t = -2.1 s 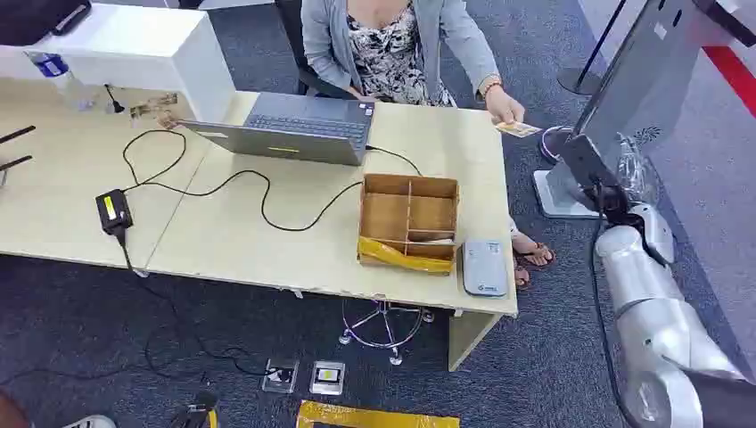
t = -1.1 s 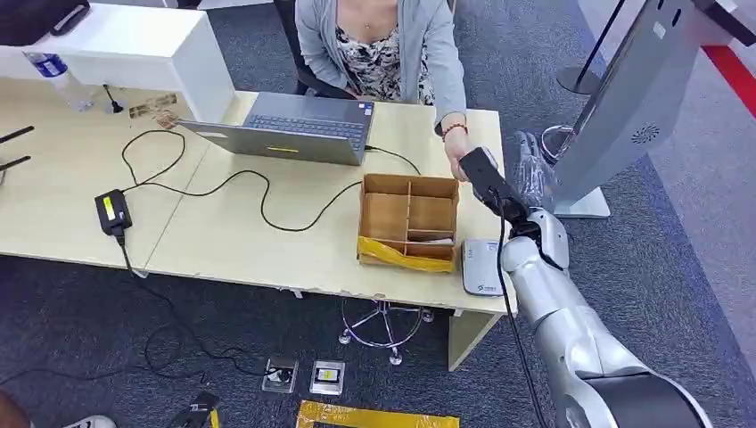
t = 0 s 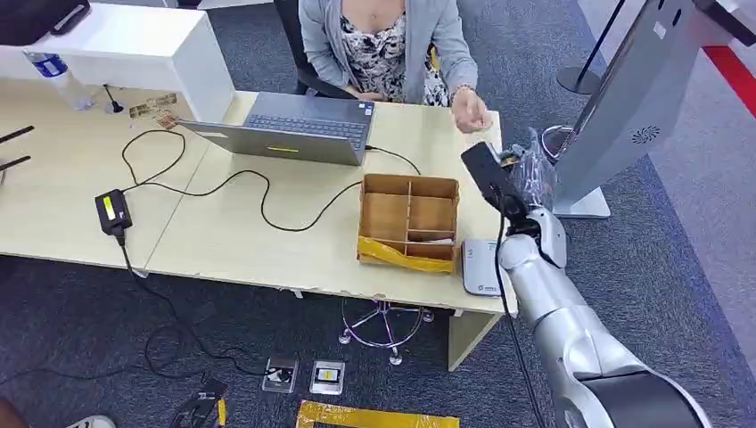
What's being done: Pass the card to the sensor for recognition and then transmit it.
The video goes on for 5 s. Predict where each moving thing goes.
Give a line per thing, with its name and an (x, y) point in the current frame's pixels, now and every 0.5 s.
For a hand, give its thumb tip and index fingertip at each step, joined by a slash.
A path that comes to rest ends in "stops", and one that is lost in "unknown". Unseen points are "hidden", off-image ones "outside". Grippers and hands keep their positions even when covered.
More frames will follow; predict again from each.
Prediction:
yellow-green picture card: (504, 161) (511, 168) (524, 190) (525, 213) (515, 231) (512, 239) (513, 242) (514, 252) (514, 252) (514, 225) (486, 183)
robot hand: (503, 156)/(515, 150) (509, 164)/(520, 158) (522, 186)/(532, 181) (524, 209)/(534, 205) (515, 228)/(526, 222) (512, 236)/(523, 230) (513, 239)/(523, 233) (514, 248)/(526, 242) (514, 248)/(526, 244) (512, 221)/(523, 215) (482, 179)/(494, 173)
human hand on the right: (472, 122)/(482, 127) (435, 98)/(439, 105) (412, 98)/(417, 105) (404, 100)/(410, 105) (405, 100)/(411, 105) (405, 99)/(412, 105) (405, 99)/(412, 105) (409, 100)/(416, 105) (408, 100)/(413, 105) (406, 99)/(411, 105) (419, 98)/(423, 104)

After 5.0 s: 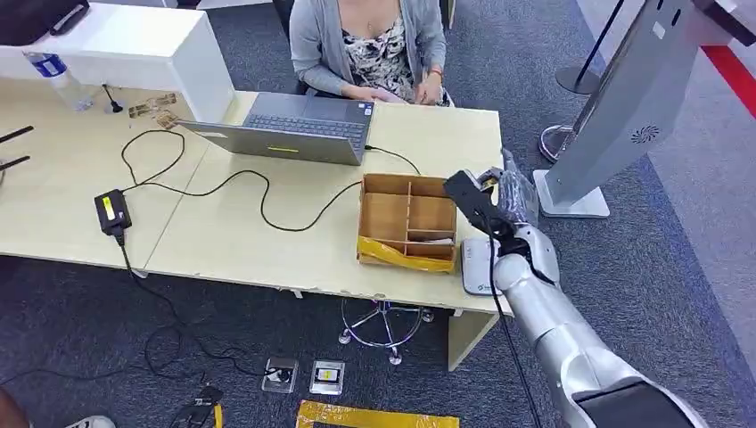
yellow-green picture card: (486, 183) (461, 173) (452, 156) (445, 139) (441, 129) stops
robot hand: (482, 179)/(494, 173) (457, 170)/(469, 162) (454, 174)/(467, 152) (452, 177)/(466, 143) (459, 183)/(474, 140) (474, 198)/(492, 147) (467, 241)/(488, 161) (449, 273)/(470, 197) (402, 293)/(425, 222) (393, 284)/(411, 216) (396, 261)/(411, 195)
human hand on the right: (419, 98)/(423, 104) (441, 155)/(451, 166) (438, 141)/(447, 151) (437, 125)/(445, 134) (423, 110)/(430, 117) (396, 97)/(403, 103) (398, 96)/(404, 103) stops

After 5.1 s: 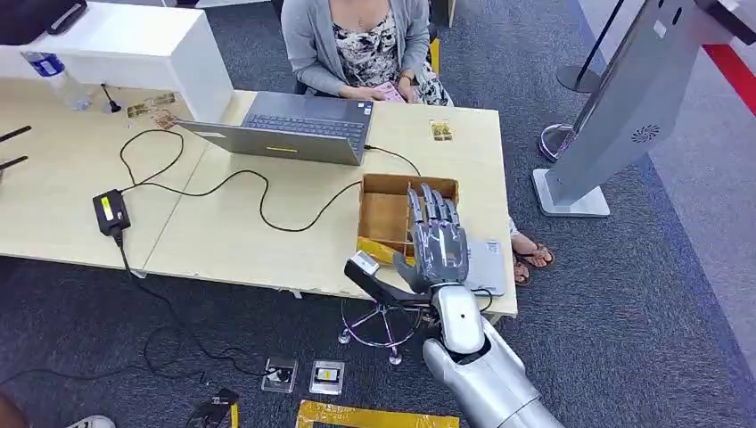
robot hand: (397, 255)/(411, 190) (406, 254)/(422, 192) (414, 253)/(429, 193) (408, 262)/(421, 202) (403, 271)/(416, 212) (403, 277)/(415, 219) (403, 274)/(415, 215) (404, 271)/(417, 212) (410, 266)/(421, 205) (415, 259)/(425, 201) (416, 250)/(425, 207)

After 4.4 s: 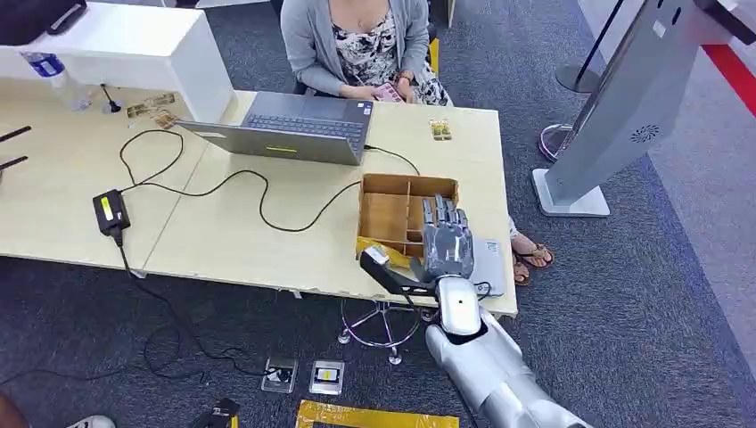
orange picture card: hidden hidden hidden (420, 233) (420, 233) (416, 223) (407, 198) (395, 171) (381, 153) (380, 153) (391, 146)
robot hand: (415, 261)/(425, 200) (416, 252)/(425, 206) (417, 242)/(425, 212) (418, 234)/(425, 218) (418, 234)/(425, 218) (416, 222)/(422, 206) (409, 191)/(415, 175) (400, 160)/(404, 144) (385, 141)/(387, 122) (382, 143)/(386, 121) (405, 146)/(413, 109)
human hand on the right: (397, 91)/(406, 102) (397, 91)/(406, 102) (397, 91)/(406, 102) (397, 91)/(406, 102) (397, 91)/(406, 102) (401, 91)/(410, 102) (410, 91)/(421, 102) (420, 93)/(430, 107) (433, 108)/(447, 132) (405, 124)/(418, 141) (390, 122)/(399, 133)

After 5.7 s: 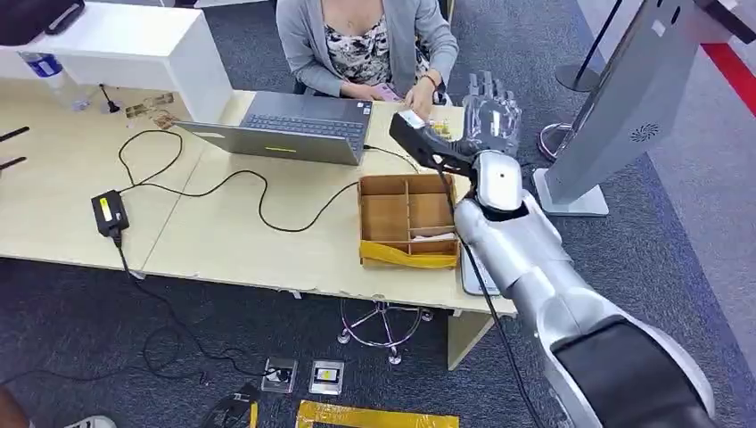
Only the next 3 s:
robot hand: (455, 144)/(472, 76) (676, 154)/(721, 114) outside outside outside outside outside
human hand on the right: (408, 104)/(416, 118) (413, 91)/(416, 100) (397, 87)/(408, 98) (404, 90)/(418, 102) (423, 99)/(438, 109) (421, 122)/(448, 137) (424, 96)/(436, 103)

